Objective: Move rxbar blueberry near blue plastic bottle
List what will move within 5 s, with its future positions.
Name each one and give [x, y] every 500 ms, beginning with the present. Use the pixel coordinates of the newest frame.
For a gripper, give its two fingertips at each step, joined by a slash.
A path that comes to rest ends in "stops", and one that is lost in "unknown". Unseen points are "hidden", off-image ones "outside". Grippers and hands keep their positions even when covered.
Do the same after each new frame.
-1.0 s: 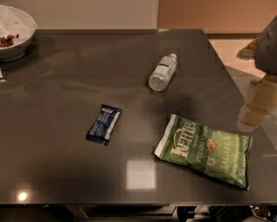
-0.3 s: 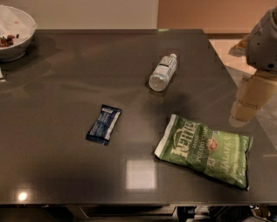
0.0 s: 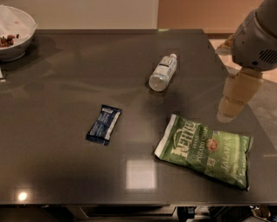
blue rxbar blueberry bar: [104, 124] [104, 124] [104, 124] [104, 124] [104, 124] [104, 124] [104, 124] [104, 124] [104, 124] [104, 124] [114, 117]
robot gripper: [217, 51]/[223, 120] [184, 52]/[196, 115] [153, 53]/[172, 113] [121, 61]/[153, 115] [99, 73]/[140, 120] [87, 87]/[133, 126] [83, 99]/[129, 130] [83, 109]/[125, 133] [92, 116]/[119, 131] [96, 116]/[115, 127] [109, 109]/[123, 119]

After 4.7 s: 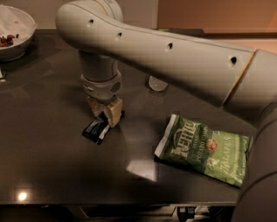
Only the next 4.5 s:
blue rxbar blueberry bar: [103, 124] [119, 113] [134, 101] [146, 97] [158, 93] [170, 91] [180, 91] [188, 89] [190, 91] [189, 92]
clear plastic bottle with blue label: [163, 73] [163, 73] [163, 73] [165, 72] [167, 70] [169, 69] stops
robot gripper: [97, 116]/[113, 126] [114, 105]/[128, 116] [132, 94]/[143, 105] [145, 91]/[154, 102] [158, 87]/[166, 98] [171, 85]/[176, 96] [182, 85]/[186, 96] [190, 84]/[193, 95] [190, 73]/[196, 98] [188, 63]/[197, 101]

